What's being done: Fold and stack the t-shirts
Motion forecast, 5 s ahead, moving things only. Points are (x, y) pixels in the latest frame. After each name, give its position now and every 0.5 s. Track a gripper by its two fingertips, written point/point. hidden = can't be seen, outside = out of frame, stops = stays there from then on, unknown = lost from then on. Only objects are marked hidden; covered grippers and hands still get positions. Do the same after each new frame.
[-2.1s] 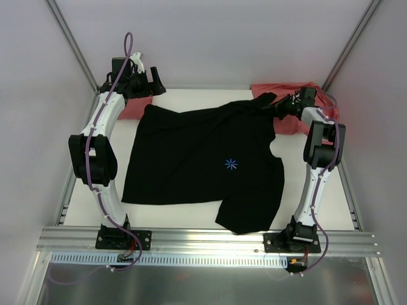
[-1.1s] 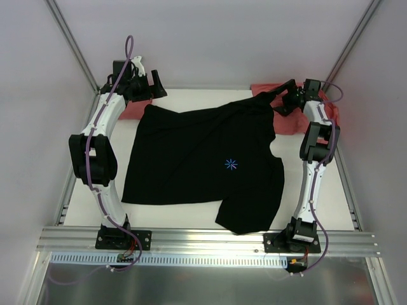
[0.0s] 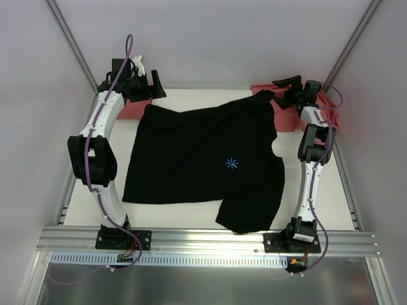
robot's left gripper: (148, 98)/(165, 95) (149, 98)/(166, 95) (152, 97)/(164, 96) (144, 109)/(158, 107) (142, 117)/(155, 116) (144, 109)/(157, 108) (148, 111)/(156, 111) (150, 109)/(150, 109) (144, 95)/(144, 95) (139, 84)/(139, 84) (139, 89)/(139, 89)
robot's right gripper: (273, 82)/(274, 97) (270, 84)/(271, 93) (269, 88)/(269, 88) (268, 90)/(268, 90) (268, 89)/(268, 89) (268, 90)/(268, 90) (268, 90)/(268, 90) (268, 91)/(268, 91) (268, 87)/(268, 87) (274, 75)/(274, 75) (273, 96)/(273, 96)

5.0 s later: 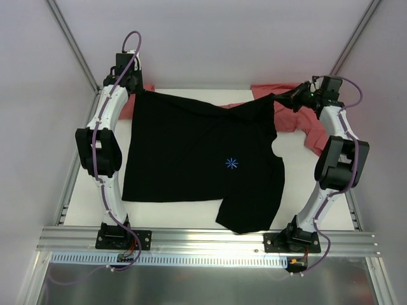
black t-shirt with blue star: (205, 154) (204, 160) (205, 161) (206, 163) (206, 164) stops
robot's left gripper: (140, 89)/(140, 89) (141, 87)/(141, 87) (142, 92)/(142, 92) (148, 105)/(148, 105) (145, 120)/(145, 120) (132, 134)/(132, 134) (117, 142)/(138, 140) (138, 129)/(158, 124) (171, 115)/(188, 112) (171, 114)/(188, 112) (162, 96)/(178, 93)
robot's right gripper: (273, 98)/(273, 98) (274, 119)/(274, 119) (275, 123)/(285, 140) (276, 105)/(285, 123) (275, 105)/(283, 123) (275, 104)/(283, 122) (275, 104)/(283, 122) (270, 102)/(279, 120) (241, 128)/(253, 142) (252, 126)/(273, 129) (257, 125)/(278, 130)

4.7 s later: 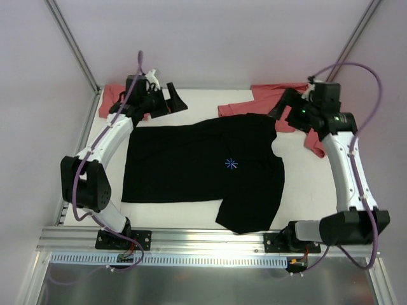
robot's left gripper: (170, 111)/(186, 106) (163, 99)/(178, 96) (163, 108)/(179, 105) (166, 110)/(181, 107) (167, 110)/(182, 108) (167, 110)/(182, 108) (167, 112)/(182, 109) (167, 112)/(183, 110) (160, 146)/(177, 142) (155, 161)/(175, 158) (155, 163)/(175, 162)
robot's right gripper: (267, 114)/(287, 123) (247, 131)/(268, 132) (233, 149)/(251, 147) (222, 160)/(239, 158) (228, 153)/(232, 153) (237, 157)/(237, 157) (242, 155)/(242, 155) (237, 161)/(257, 159) (248, 158)/(269, 158) (240, 168)/(260, 169) (237, 163)/(257, 163)

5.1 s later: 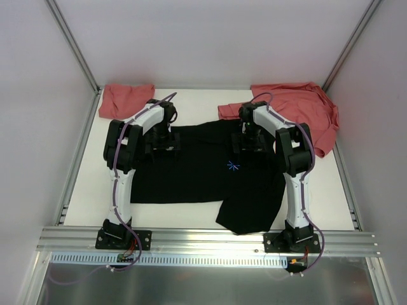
black t-shirt with blue star: (209, 168) (210, 167) (212, 158) (212, 155) (212, 151) (212, 149) stops
robot's left gripper: (155, 164)/(175, 162) (157, 163)/(177, 161) (162, 153)/(181, 150) (159, 136)/(177, 132) (158, 131)/(177, 125) (146, 169)/(164, 162) (149, 168)/(166, 160) (149, 162)/(166, 155) (149, 162)/(166, 155) stops
robot's right gripper: (237, 163)/(257, 163) (237, 163)/(257, 163) (236, 149)/(255, 151) (241, 137)/(259, 142) (249, 137)/(268, 144) (259, 178)/(279, 185) (257, 197)/(277, 204) (263, 203)/(263, 203) (258, 166)/(260, 167) (256, 180)/(272, 182) (257, 191)/(263, 192)

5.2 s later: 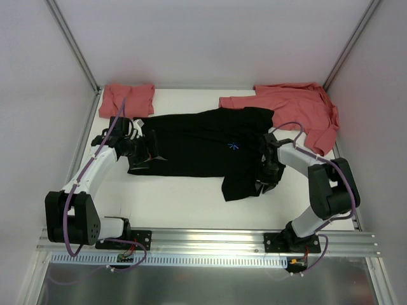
black t-shirt with blue star: (211, 147) (211, 147) (211, 146) (211, 146) (212, 147) (213, 148) (213, 150) (215, 157) (216, 149) (214, 144) (213, 143)
robot's left gripper: (150, 165)/(167, 158) (148, 167)/(166, 160) (126, 175)/(147, 171) (122, 173)/(143, 168) (130, 172)/(147, 166) (141, 169)/(141, 169) (140, 170)/(140, 170) (141, 177)/(141, 177) (140, 158)/(140, 158) (142, 151)/(142, 151) (144, 148)/(144, 148)
robot's right gripper: (256, 191)/(262, 193) (257, 191)/(257, 191) (260, 187)/(260, 187) (264, 188)/(264, 188) (266, 188)/(266, 188) (267, 186)/(267, 186) (273, 193)/(273, 193) (278, 206)/(278, 206) (266, 167)/(266, 167) (252, 137)/(252, 137) (247, 129)/(247, 129)

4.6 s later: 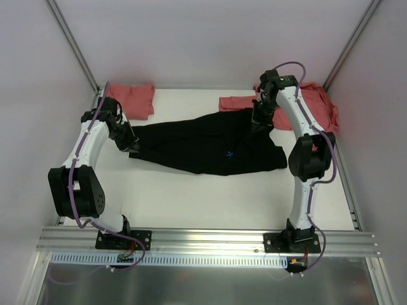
robot's left gripper: (142, 151)/(142, 151) (144, 147)/(144, 147) (140, 150)/(140, 150) (137, 155)/(137, 155) (137, 149)/(137, 149) (122, 144)/(138, 132) (121, 146)/(137, 132) (132, 139)/(132, 139) (132, 138)/(132, 138) (132, 141)/(132, 141) (135, 147)/(135, 147)
robot's right gripper: (251, 133)/(251, 133) (247, 129)/(247, 129) (252, 121)/(252, 121) (244, 115)/(259, 126) (248, 113)/(263, 124) (248, 115)/(263, 126) (249, 116)/(264, 127) (246, 123)/(262, 133) (246, 123)/(262, 133) (245, 124)/(261, 134) (242, 125)/(258, 135)

